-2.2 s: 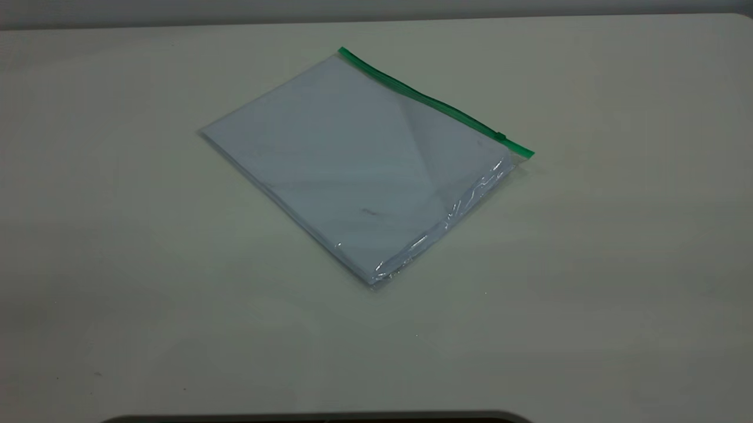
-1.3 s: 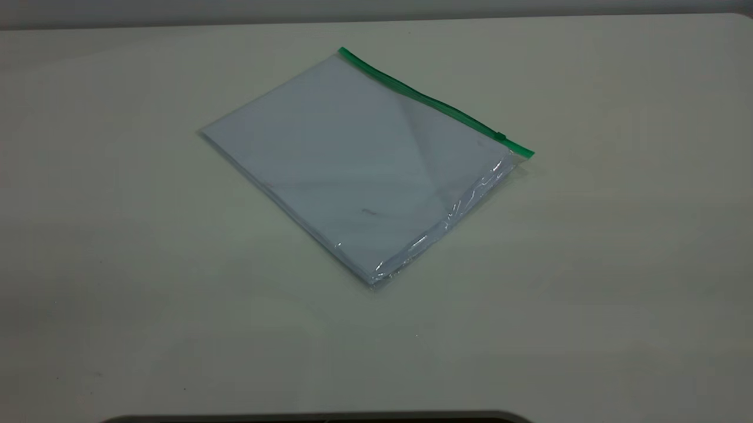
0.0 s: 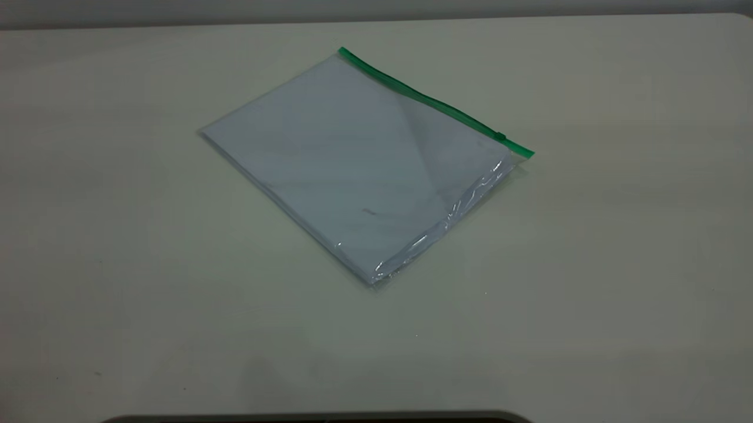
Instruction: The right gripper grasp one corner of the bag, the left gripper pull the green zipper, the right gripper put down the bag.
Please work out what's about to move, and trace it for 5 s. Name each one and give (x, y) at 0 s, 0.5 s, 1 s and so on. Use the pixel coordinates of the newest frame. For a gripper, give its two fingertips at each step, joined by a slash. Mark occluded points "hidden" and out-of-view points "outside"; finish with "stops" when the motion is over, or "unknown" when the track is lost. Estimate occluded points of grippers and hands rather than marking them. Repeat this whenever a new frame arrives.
clear plastic bag with green zipper: (362, 160) (362, 160) (362, 160) (362, 160) (362, 160) (362, 160) (362, 160) (361, 160) (357, 162) (327, 170) (293, 179)
robot's left gripper: outside outside outside outside outside outside outside outside outside outside outside/(225, 5)
robot's right gripper: outside outside (661, 73)/(705, 79) (548, 118)/(576, 129) (522, 138)/(550, 151) (517, 153)/(544, 168) (500, 155)/(523, 171) (466, 148)/(489, 159) (464, 147)/(465, 147) (480, 105)/(480, 105) (410, 122)/(410, 121)

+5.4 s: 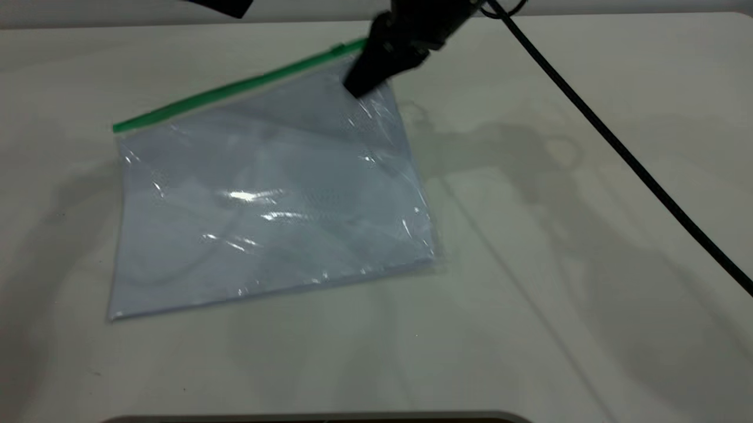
clear plastic bag with green zipper: (265, 187) (240, 169) (227, 176) (228, 176) (228, 176) (239, 173) (265, 167) (305, 158) (348, 148) (387, 141) (403, 147)
robot's left gripper: outside/(248, 13) outside/(252, 21) (279, 7)/(286, 35) (294, 26)/(301, 52) (297, 33)/(300, 45) (297, 37)/(298, 40) (290, 41)/(291, 44) (259, 66)/(260, 68) (231, 87)/(232, 90) (218, 101)/(219, 103) (211, 107)/(214, 109)
robot's right gripper: (351, 82)/(352, 81) (306, 63)/(307, 62) (294, 72)/(295, 71) (294, 72)/(295, 71) (296, 71)/(297, 70) (312, 64)/(312, 63) (337, 50)/(337, 49) (392, 30)/(392, 30) (442, 16)/(443, 16) (486, 18)/(487, 18) (495, 19)/(496, 19)

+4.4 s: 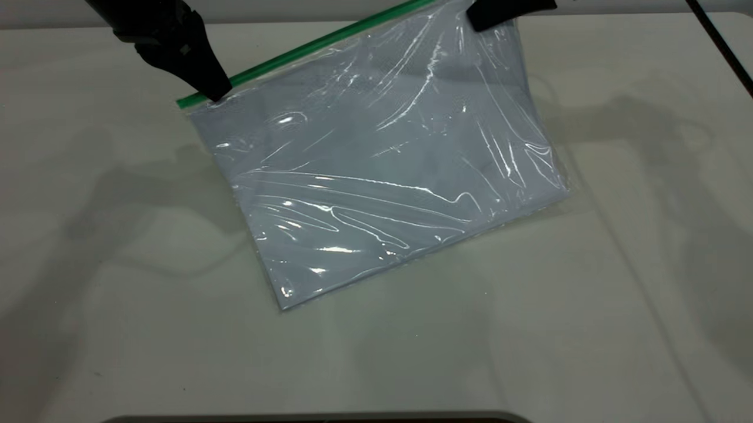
clear plastic bag with green zipper: (384, 141) (400, 142) (413, 167) (421, 184) stops
robot's left gripper: (219, 97)/(221, 99) (211, 107)/(214, 109) (196, 108)/(214, 121) outside outside outside outside outside outside outside outside
robot's right gripper: (480, 17)/(481, 17) (496, 19)/(496, 19) (505, 18)/(516, 19) outside outside outside outside outside outside outside outside

